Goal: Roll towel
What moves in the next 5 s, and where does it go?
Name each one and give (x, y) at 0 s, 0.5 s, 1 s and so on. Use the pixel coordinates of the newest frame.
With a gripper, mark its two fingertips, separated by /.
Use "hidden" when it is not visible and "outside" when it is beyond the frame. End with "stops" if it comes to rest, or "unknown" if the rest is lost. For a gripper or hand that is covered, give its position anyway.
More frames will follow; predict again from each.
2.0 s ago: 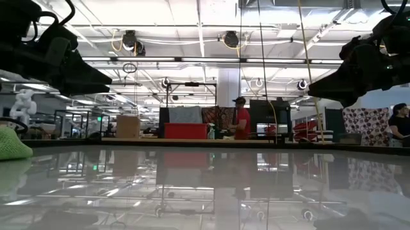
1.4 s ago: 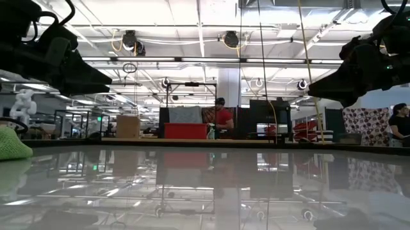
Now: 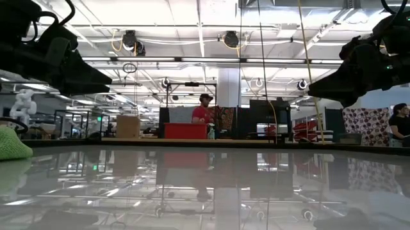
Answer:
robot's left gripper: (110, 90)/(111, 83) (110, 90)/(111, 83) (110, 90)/(111, 83) (110, 90)/(111, 83) (110, 90)/(111, 83) (110, 90)/(111, 83) (110, 90)/(112, 81) (110, 91)/(112, 77) (108, 93)/(105, 76) (96, 114)/(89, 94) (96, 123)/(91, 104)
robot's right gripper: (309, 89)/(308, 94) (309, 89)/(308, 94) (309, 89)/(308, 94) (307, 83)/(306, 89) (322, 29)/(312, 42) outside outside outside (101, 9)/(97, 31) outside/(7, 89) (18, 97)/(30, 95)

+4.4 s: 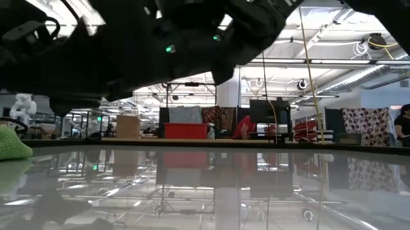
green towel: (8, 144) (8, 144) (8, 144) (26, 144) (65, 144) (117, 143) (149, 142) (151, 144) (157, 142) (168, 109) (173, 93)
robot's left gripper: (98, 109)/(90, 87) (95, 124)/(90, 106) (97, 122)/(93, 104) (96, 123)/(92, 104) (108, 102)/(102, 81) (115, 85)/(100, 61) (151, 103)/(113, 85) (148, 168)/(110, 178) (133, 190)/(130, 191) (163, 4)/(163, 3) (164, 12)/(164, 12)
robot's right gripper: outside/(9, 82) (16, 100)/(29, 98) outside/(4, 123) (32, 156)/(32, 156) (137, 97)/(137, 97) (213, 119)/(213, 119) (220, 145)/(220, 145) (221, 145)/(221, 145) (236, 136)/(232, 135) (250, 61)/(232, 66) (266, 133)/(254, 123)

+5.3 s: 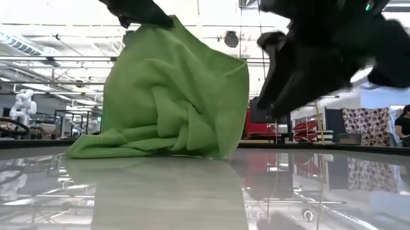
green towel: (172, 97) (169, 103) (167, 103) (168, 102) (169, 102) (173, 92) (176, 83) (194, 76) (233, 73) (227, 68) (255, 72)
robot's left gripper: (173, 25)/(173, 25) (179, 33)/(179, 33) (179, 27)/(179, 27) (178, 27)/(178, 27) (176, 32)/(176, 32) (175, 33)/(175, 33) (180, 13)/(180, 13) outside outside outside outside
robot's right gripper: (271, 113)/(259, 105) (246, 51)/(240, 46) (233, 90)/(229, 85) (244, 117)/(240, 113) (246, 97)/(246, 96) (245, 81)/(245, 81) (254, 63)/(254, 63) outside outside outside outside

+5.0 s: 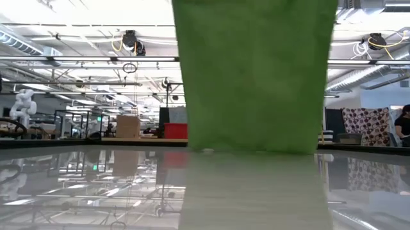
green towel: (255, 72) (288, 111) (301, 145) (297, 154) (291, 158) (282, 160) (227, 151) (243, 155) (247, 155) (246, 155) (233, 156)
robot's left gripper: outside (170, 96)/(166, 96) (173, 109)/(162, 112) (231, 119)/(228, 121) (234, 156)/(230, 161) (212, 163)/(206, 168) (136, 150)/(130, 154) (154, 106)/(151, 109) (203, 118)/(200, 120) (185, 148)/(181, 150) (160, 158)/(155, 160)
robot's right gripper: outside (383, 33)/(383, 33) outside/(401, 101) (405, 50)/(338, 66) (291, 112)/(274, 111) (262, 162)/(253, 160) (271, 157)/(268, 159) (280, 151)/(278, 153) (264, 134)/(261, 134) (261, 138)/(259, 137) (270, 162)/(269, 161)

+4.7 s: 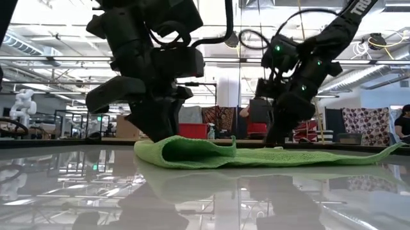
green towel: (245, 155) (224, 156) (218, 155) (211, 154) (205, 153) (200, 155) (199, 156) (211, 156) stops
robot's left gripper: (178, 152)/(175, 154) (137, 160)/(132, 162) (123, 132)/(117, 134) (157, 114)/(154, 117) (150, 149)/(148, 150) (110, 143)/(107, 145) (127, 117)/(123, 117) (108, 124)/(99, 124) (108, 144)/(66, 161) (100, 148)/(61, 161) (94, 149)/(52, 160)
robot's right gripper: (265, 147)/(264, 147) (271, 162)/(270, 161) (278, 165)/(276, 164) (283, 164)/(281, 163) (283, 164)/(281, 163) (283, 164)/(281, 163) (283, 164)/(281, 163) (279, 140)/(277, 140) (304, 115)/(290, 120) (385, 116)/(350, 122) outside/(384, 144)

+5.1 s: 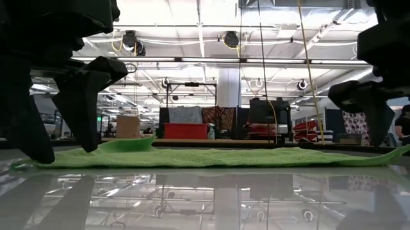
green towel: (211, 157) (205, 158) (205, 158) (205, 159) (213, 147) (223, 126) (218, 103) (224, 105) (231, 118) (237, 132) (241, 140)
robot's left gripper: (94, 149)/(52, 160) (67, 156)/(14, 168) (71, 117)/(18, 119) (37, 169)/outside (55, 172)/(52, 173) (120, 78)/(120, 78) (146, 56)/(146, 56) (163, 37)/(163, 37) (156, 59)/(156, 59) (131, 123)/(131, 123) (161, 101)/(161, 101)
robot's right gripper: outside/(379, 145) outside/(409, 167) outside outside outside (364, 76)/(364, 76) (306, 47)/(306, 47) (289, 29)/(289, 29) (326, 62)/(326, 62) (357, 106)/(357, 106) (312, 93)/(312, 93)

